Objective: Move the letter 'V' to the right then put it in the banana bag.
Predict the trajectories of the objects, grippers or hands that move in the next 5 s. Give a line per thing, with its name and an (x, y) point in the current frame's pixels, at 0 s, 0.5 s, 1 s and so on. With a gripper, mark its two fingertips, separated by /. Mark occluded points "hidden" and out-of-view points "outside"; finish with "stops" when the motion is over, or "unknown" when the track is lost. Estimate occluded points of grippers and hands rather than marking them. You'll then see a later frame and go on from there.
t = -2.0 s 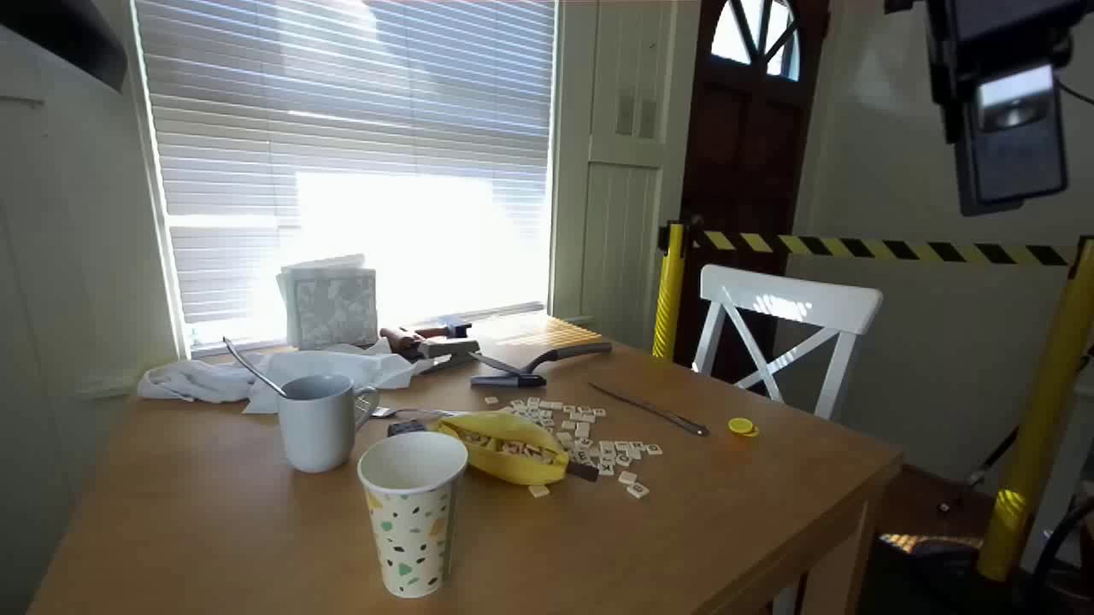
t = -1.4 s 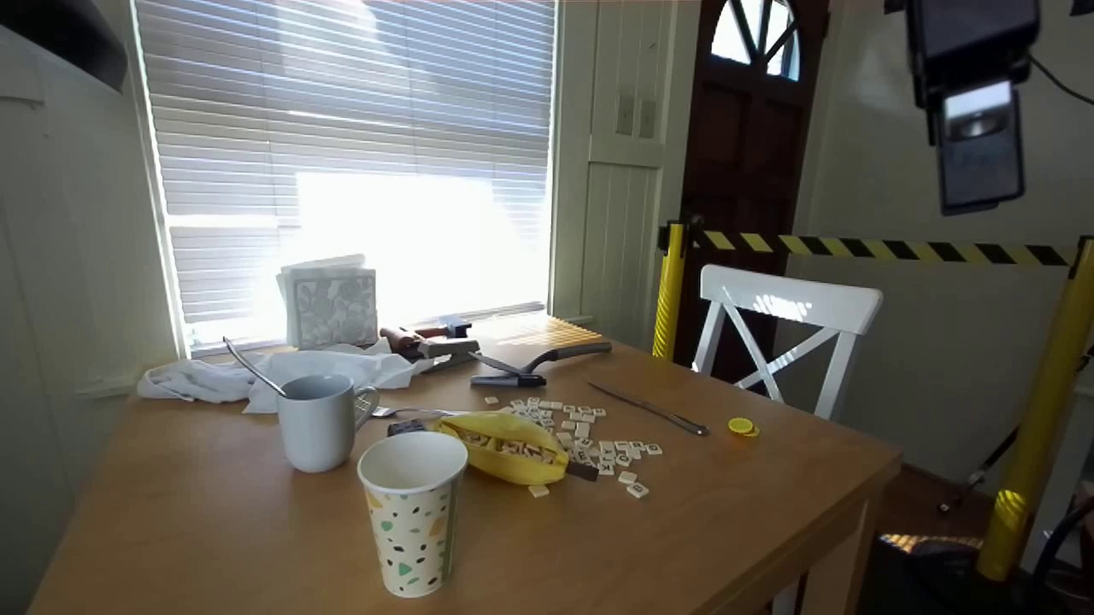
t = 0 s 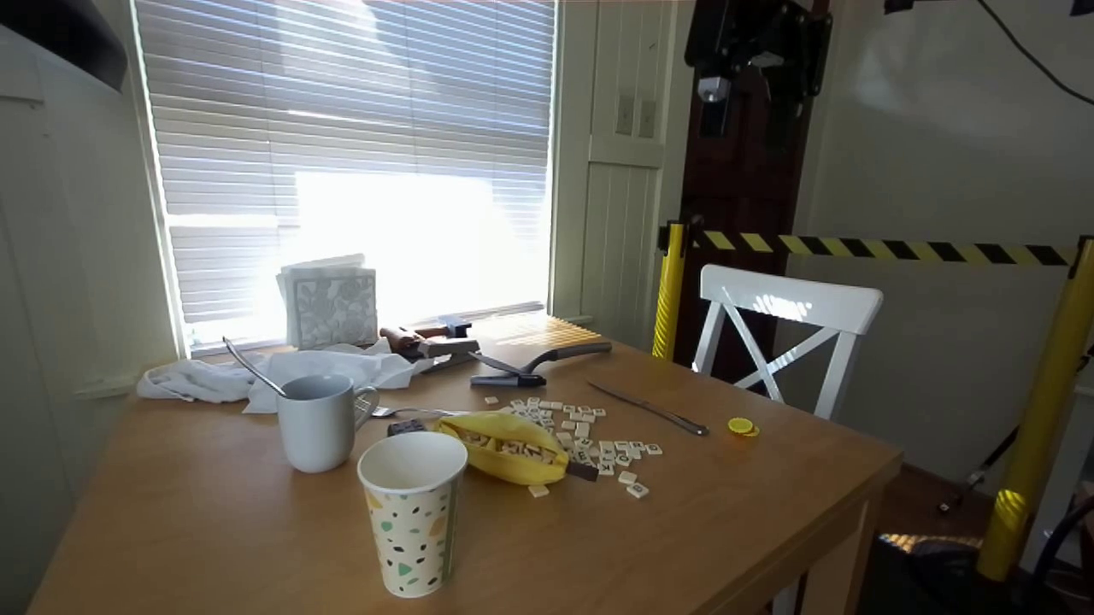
gripper: (772, 147)/(713, 136) (744, 188)/(684, 182) (676, 265)/(639, 265) (637, 326)/(632, 327) (626, 377)/(626, 377) (617, 389)/(617, 390) (620, 424)/(620, 424) (608, 441)/(608, 442) (604, 451)/(604, 451) (604, 451)/(604, 451) (593, 443)/(592, 443)

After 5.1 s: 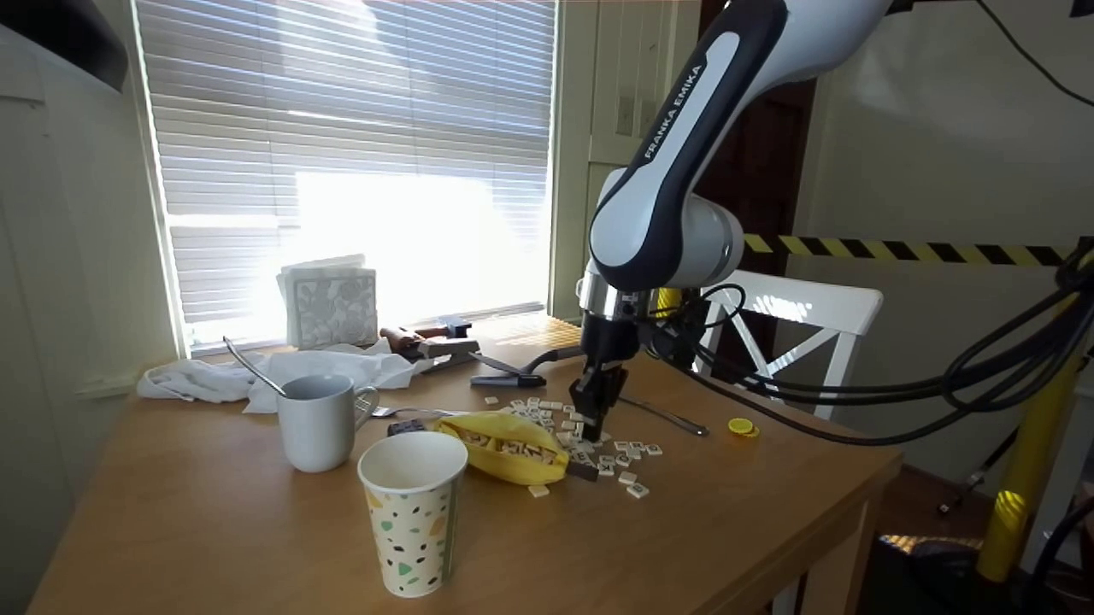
cream letter V tile: (588, 437) (597, 434) (607, 428) (618, 424) (640, 421) (649, 422) (652, 426) stops
gripper: (590, 440)/(590, 440) (593, 431)/(593, 431) (606, 425)/(605, 425) (618, 420)/(617, 420) (637, 418)/(637, 418) (648, 419)/(647, 419) (646, 419)/(645, 419) (663, 415)/(635, 417) (675, 356)/(618, 359) (691, 350)/(645, 365) (692, 353)/(647, 368)

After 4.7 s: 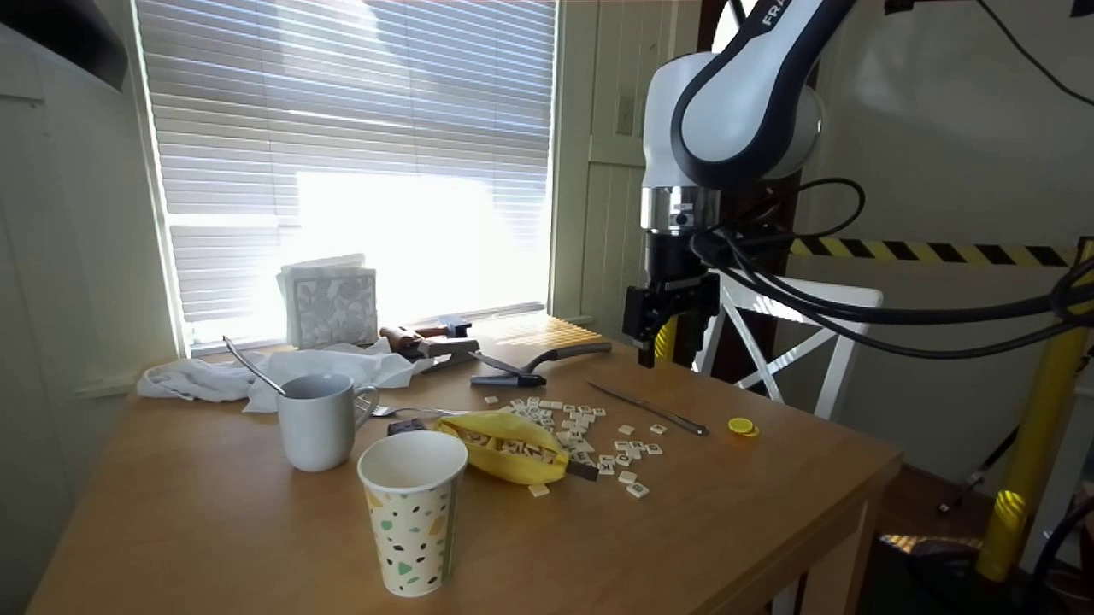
cream letter V tile: (656, 429) (656, 429) (656, 429) (656, 429) (656, 429) (656, 429) (658, 430) (637, 411) (552, 379) (534, 410) (521, 434)
gripper: (692, 350)/(647, 366) (691, 358)/(648, 373) (685, 390)/(650, 403) (674, 407)/(646, 419) (665, 412)/(640, 424) (663, 424)/(646, 433) (660, 428)/(648, 435) (641, 415)/(634, 418) (552, 377)/(545, 380) (536, 410)/(531, 413) (524, 433)/(520, 436)

